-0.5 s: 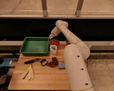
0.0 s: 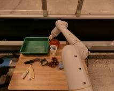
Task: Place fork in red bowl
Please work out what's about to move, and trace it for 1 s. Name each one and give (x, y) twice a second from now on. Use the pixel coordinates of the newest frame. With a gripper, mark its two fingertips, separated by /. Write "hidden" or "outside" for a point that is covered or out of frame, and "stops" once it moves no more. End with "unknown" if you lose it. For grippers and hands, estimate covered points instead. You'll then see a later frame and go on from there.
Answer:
robot's right gripper: (48, 41)/(54, 36) (49, 41)/(54, 36) (49, 38)/(55, 32)

